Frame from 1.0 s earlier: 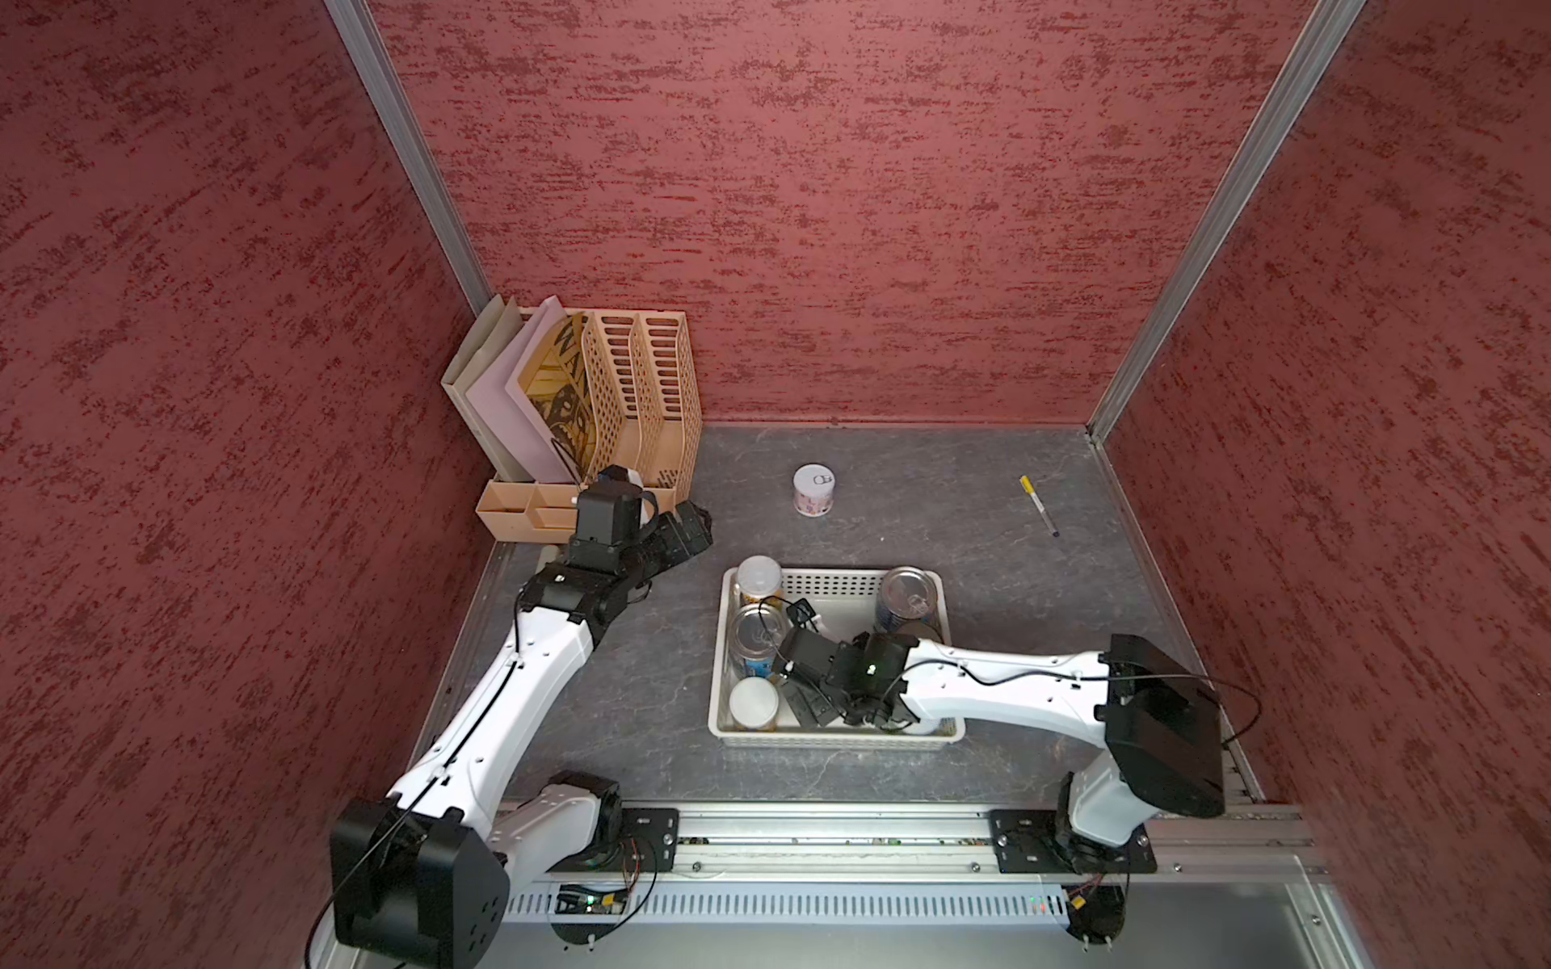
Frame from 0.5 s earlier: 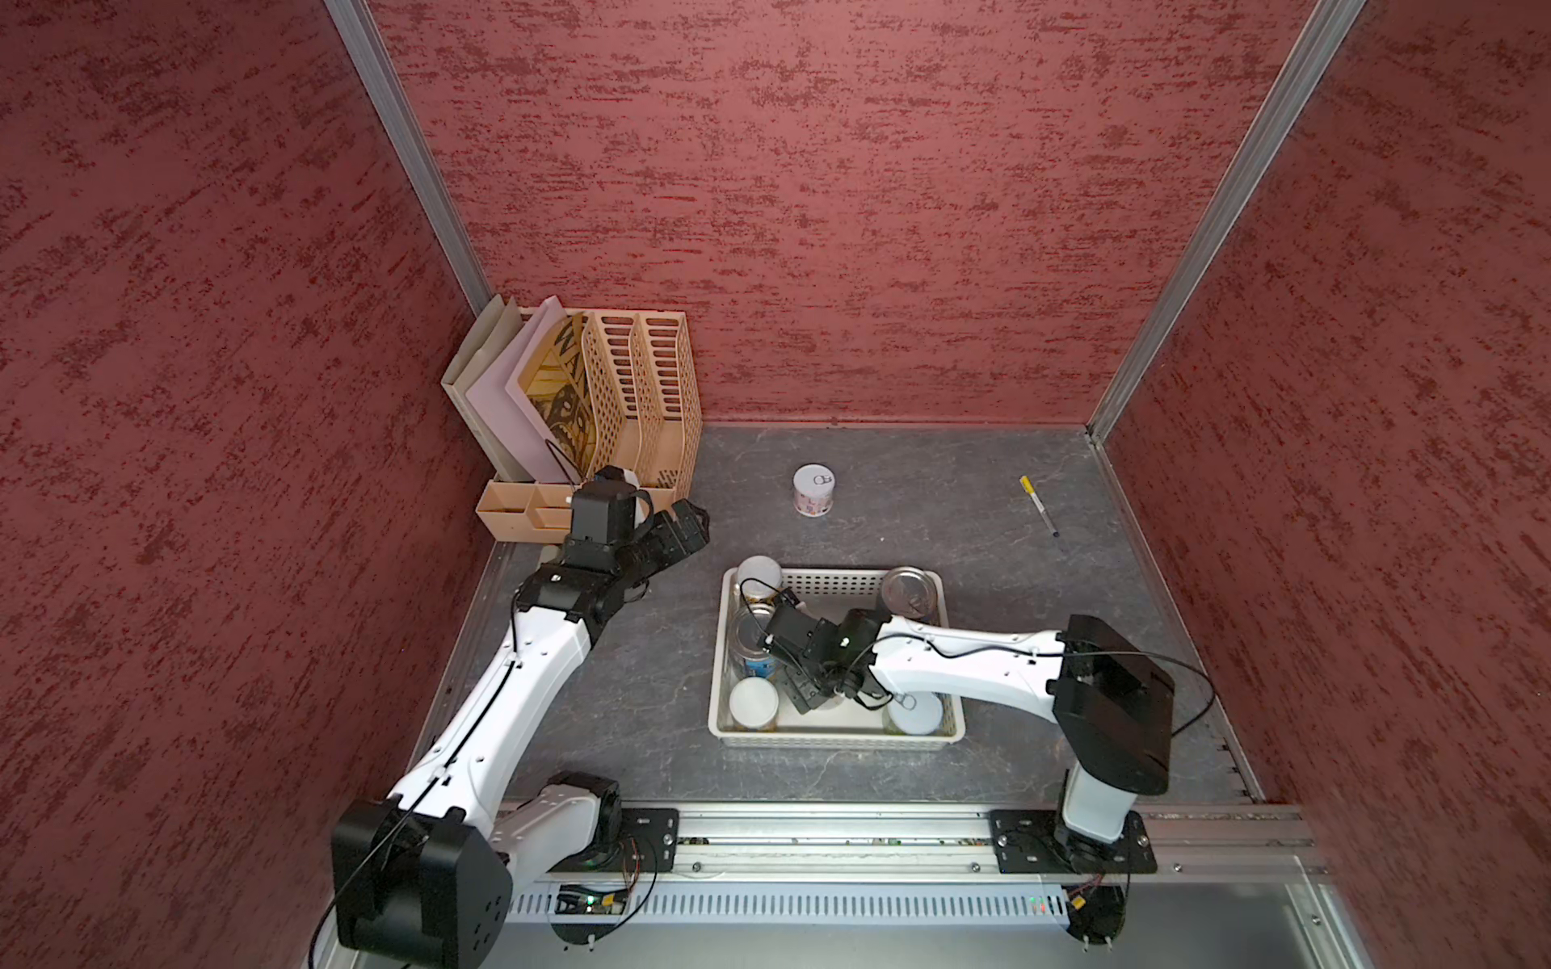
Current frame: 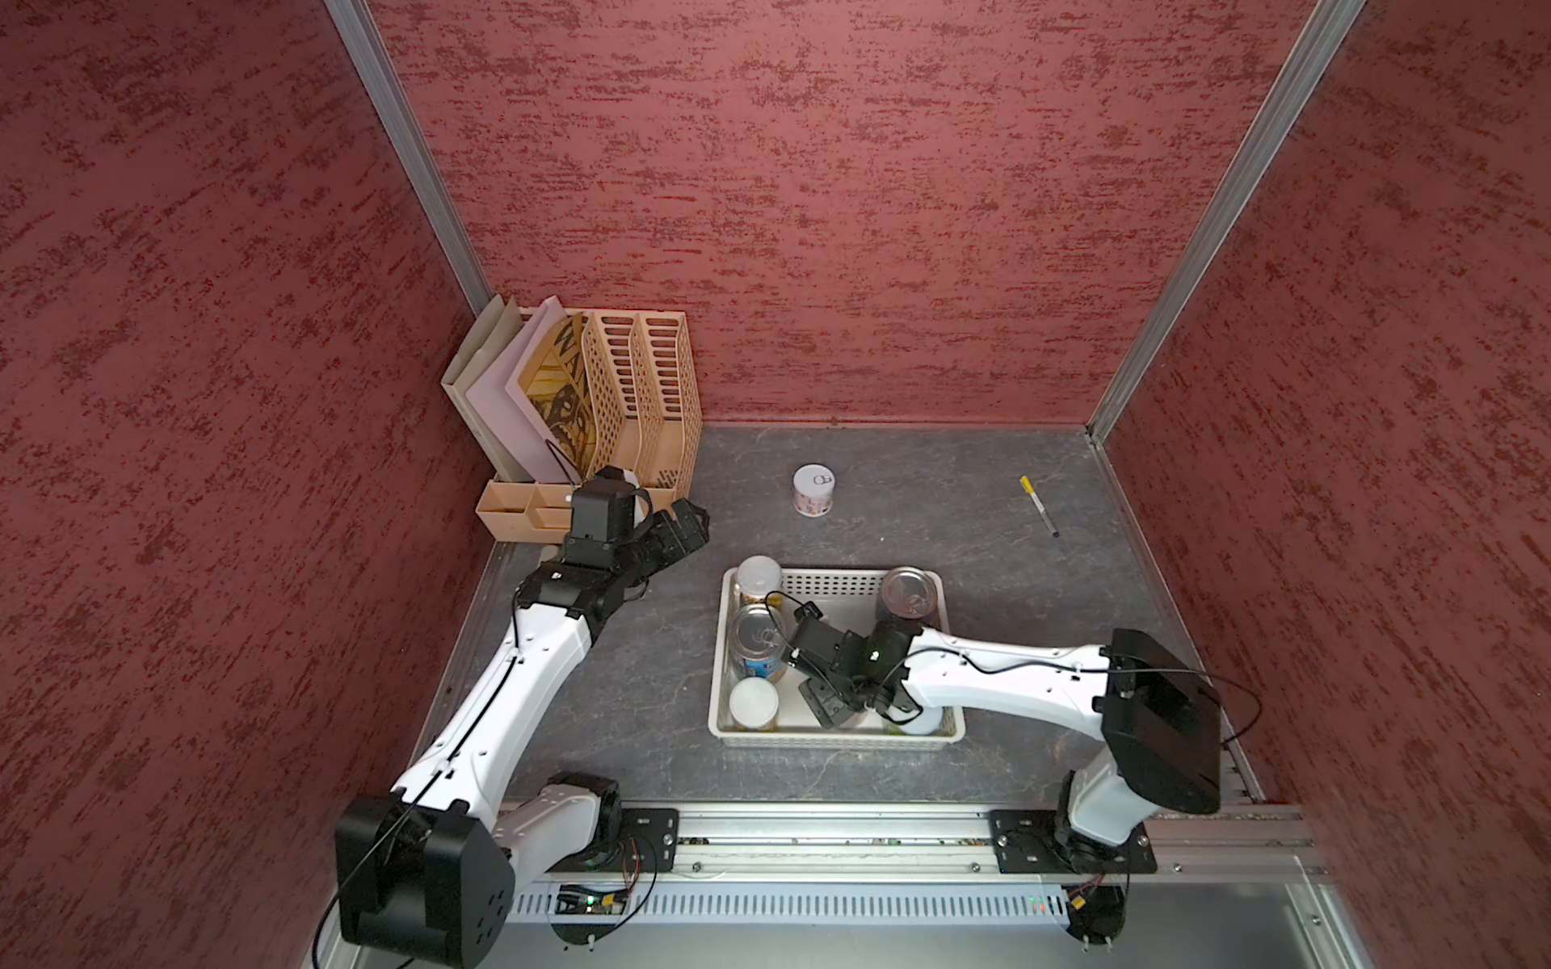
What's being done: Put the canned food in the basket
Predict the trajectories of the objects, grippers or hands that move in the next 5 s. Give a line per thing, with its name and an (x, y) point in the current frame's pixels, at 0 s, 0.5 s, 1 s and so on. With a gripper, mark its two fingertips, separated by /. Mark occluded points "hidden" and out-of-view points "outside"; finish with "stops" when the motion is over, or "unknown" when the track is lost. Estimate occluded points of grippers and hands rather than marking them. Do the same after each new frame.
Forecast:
robot's left gripper: (658, 544)/(706, 516) (660, 546)/(708, 517) (659, 546)/(707, 516) (663, 544)/(710, 516) (746, 502)/(801, 491) (775, 475)/(827, 479) (786, 483)/(835, 493) (796, 485)/(843, 497) stops
robot's right gripper: (817, 698)/(857, 668) (836, 713)/(877, 683) (839, 713)/(880, 683) (834, 701)/(885, 660) (843, 638)/(904, 604) (860, 640)/(921, 610) (854, 647)/(913, 616) (852, 650)/(911, 618) stops

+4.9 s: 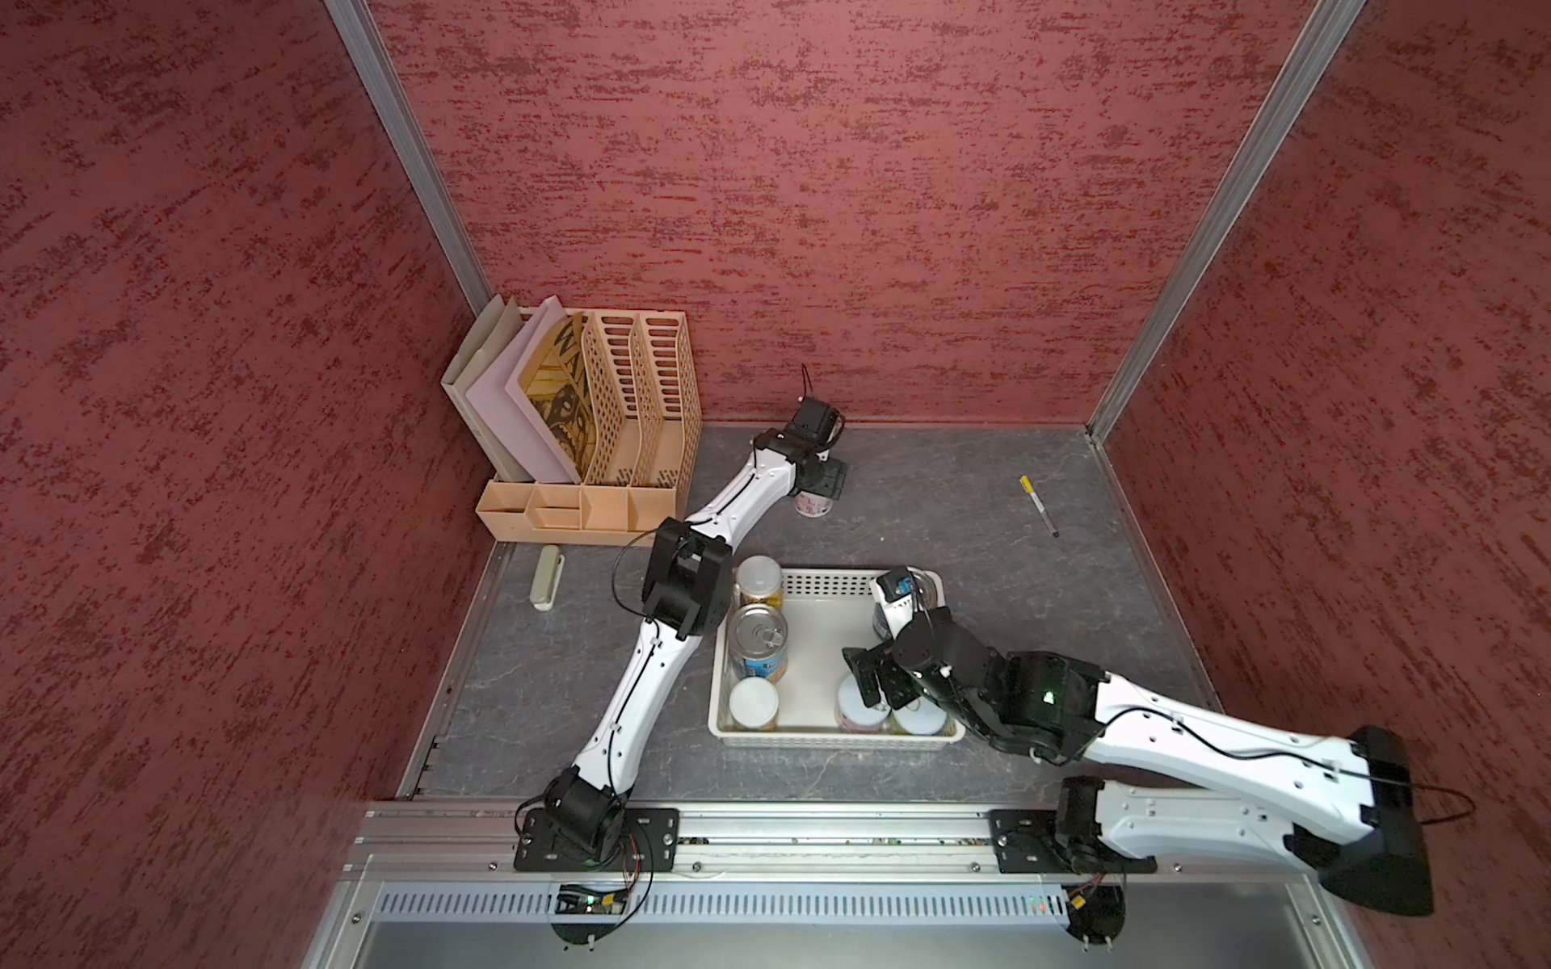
small pink-labelled can: (814, 489) (832, 480) (848, 538) hidden hidden hidden hidden hidden hidden (824, 661) (824, 661)
robot's left gripper: (802, 473)/(838, 483) (813, 462)/(852, 473) (822, 489)/(869, 503) (844, 578)/(894, 593) (822, 623)/(873, 633) (812, 626)/(862, 629) (801, 630)/(849, 630) (803, 646)/(850, 645) (800, 634)/(863, 634) (812, 578)/(882, 584) (594, 557)/(658, 533)
robot's right gripper: (844, 654)/(902, 621) (849, 649)/(908, 617) (910, 627)/(971, 607) (952, 610)/(1015, 601) (959, 605)/(1024, 599) (949, 607)/(1015, 599) (940, 609)/(1006, 599) (936, 609)/(1003, 599) (935, 608)/(1002, 598) (957, 578)/(1025, 584) (975, 559)/(1042, 566)

